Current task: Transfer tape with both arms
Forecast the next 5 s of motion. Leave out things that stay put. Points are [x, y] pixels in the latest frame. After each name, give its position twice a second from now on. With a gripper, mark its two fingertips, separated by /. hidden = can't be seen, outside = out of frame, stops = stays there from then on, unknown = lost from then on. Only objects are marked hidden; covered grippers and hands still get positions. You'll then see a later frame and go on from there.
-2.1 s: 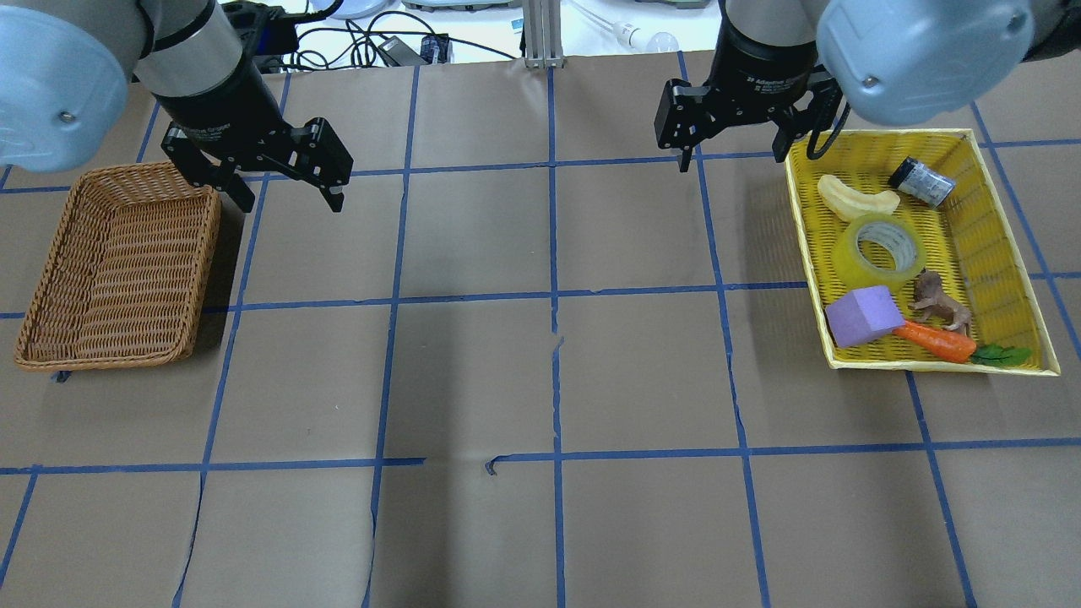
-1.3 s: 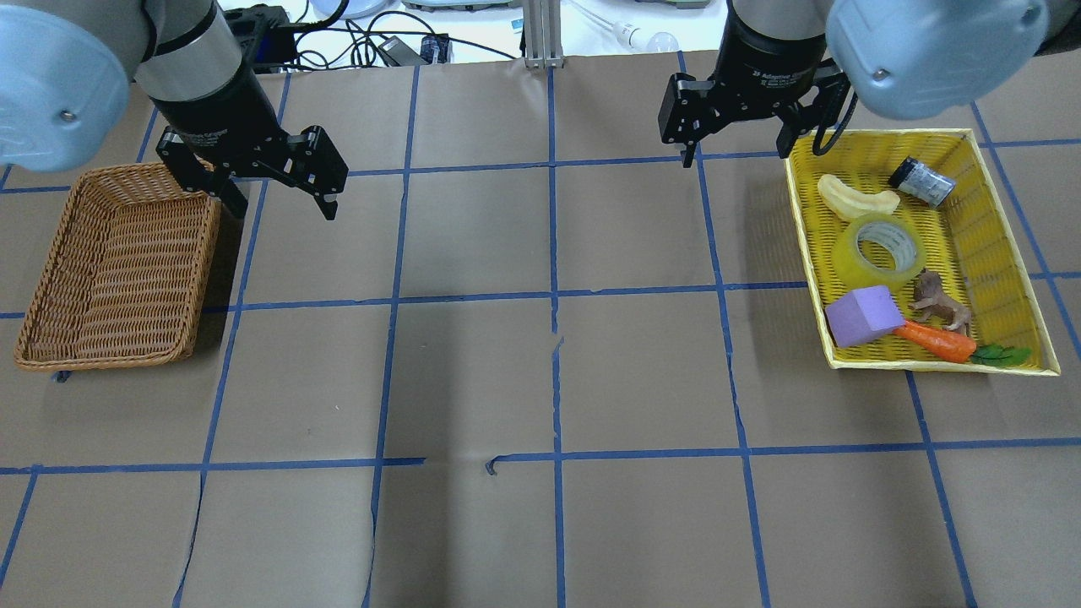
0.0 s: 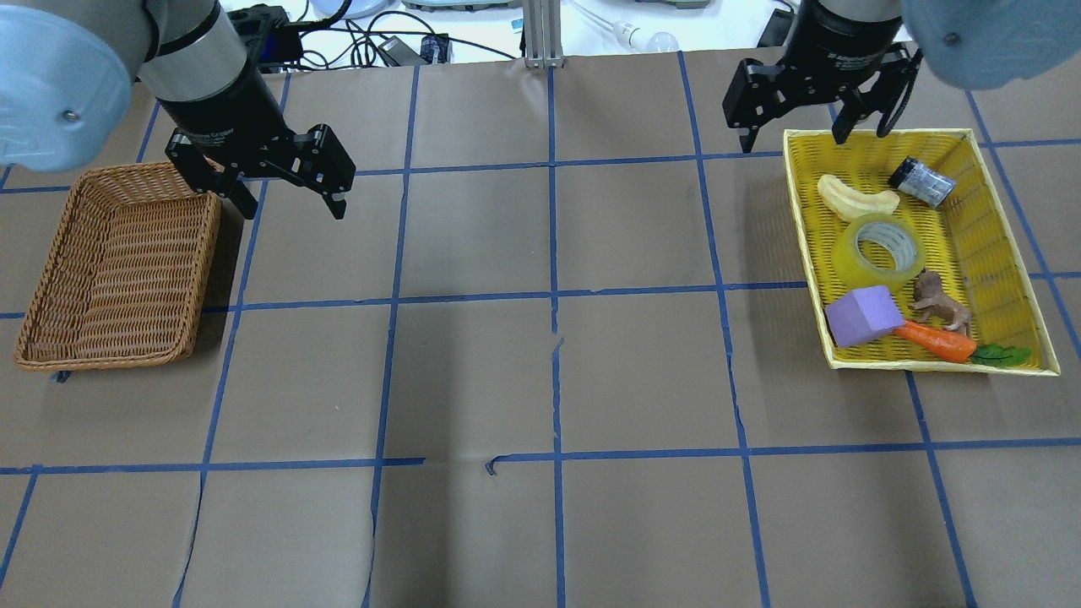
yellow tape roll: [878, 252] [878, 252] [878, 252] [878, 252] [877, 251] [884, 219] [811, 194] [662, 198] [593, 201] [557, 203] [558, 207]
robot's left gripper: [257, 213]/[339, 211] [257, 213]/[339, 211] [258, 213]/[339, 211] [258, 213]/[339, 212] [258, 214]/[339, 212] [259, 213]/[340, 212] [258, 213]/[339, 212] [255, 212]/[336, 211] [246, 212]/[327, 212] [232, 213]/[312, 214] [233, 220]/[313, 220]
robot's right gripper: [750, 146]/[835, 138] [819, 165]/[889, 152] [875, 216]/[932, 198] [889, 249]/[935, 235] [900, 252]/[916, 248] [915, 218]/[927, 215] [837, 169]/[851, 166] [680, 185]/[694, 185] [601, 198]/[614, 199] [582, 200]/[594, 200] [568, 197]/[608, 198]

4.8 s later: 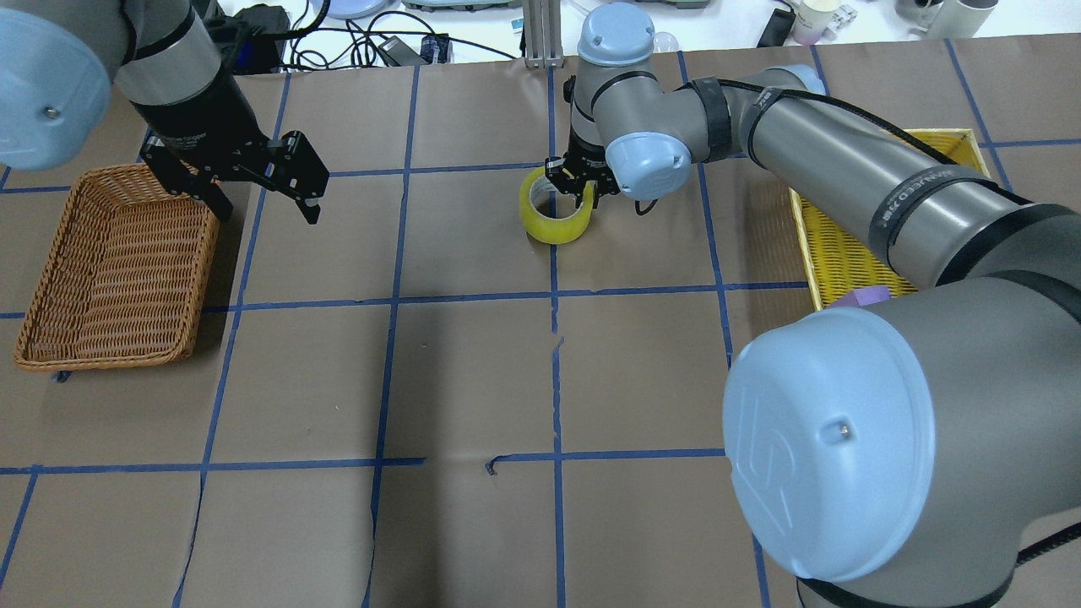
yellow tape roll: [556, 204] [559, 209] [559, 209] [559, 209] [559, 209] [559, 209] [559, 209] [559, 209] [552, 208] [490, 194] [338, 186]
robot's left gripper: [232, 218]/[313, 219] [235, 219]/[315, 219] [253, 206]/[332, 203] [319, 186]/[394, 178] [408, 168]/[474, 159] [465, 181]/[522, 170] [495, 204]/[548, 194] [502, 215]/[551, 206] [516, 214]/[535, 210] [472, 203]/[485, 201] [317, 174]/[331, 173]
robot's right gripper: [579, 201]/[596, 202] [565, 185]/[623, 186] [620, 157]/[692, 153] [707, 175]/[793, 168] [720, 182]/[810, 175] stops

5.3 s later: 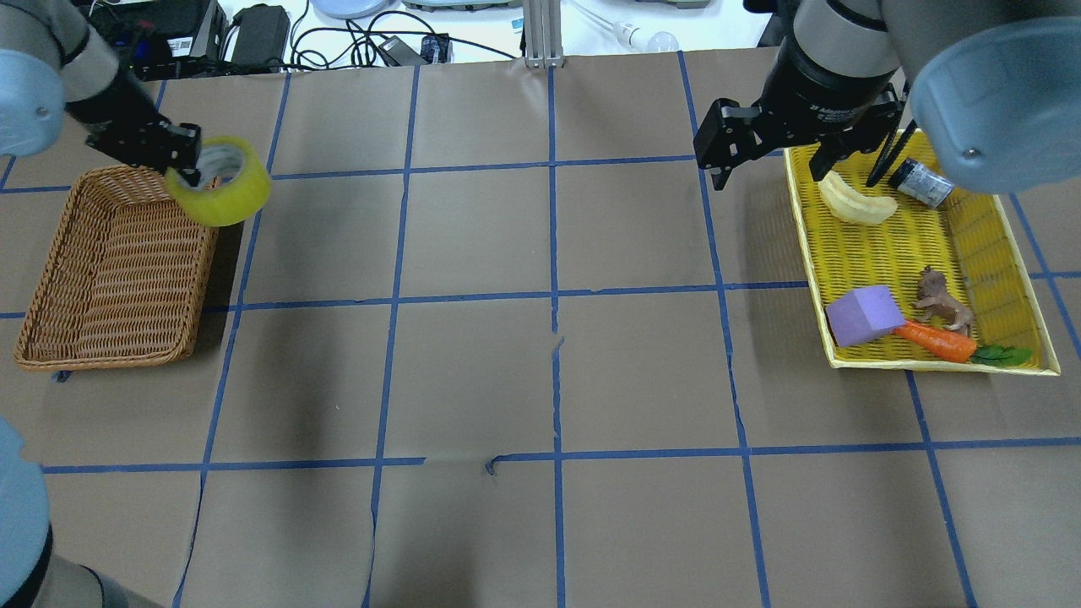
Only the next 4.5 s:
yellow tape roll: [218, 182] [117, 220] [109, 250] [133, 266] stops
robot's left gripper: [187, 181]/[202, 181] [64, 224]/[79, 225] [86, 254]/[100, 255] [100, 262]/[115, 263] [54, 226]/[107, 231] [99, 183]/[164, 180] [214, 186]/[286, 175] [255, 208]/[333, 203] [264, 214]/[345, 215] [264, 216]/[345, 218]

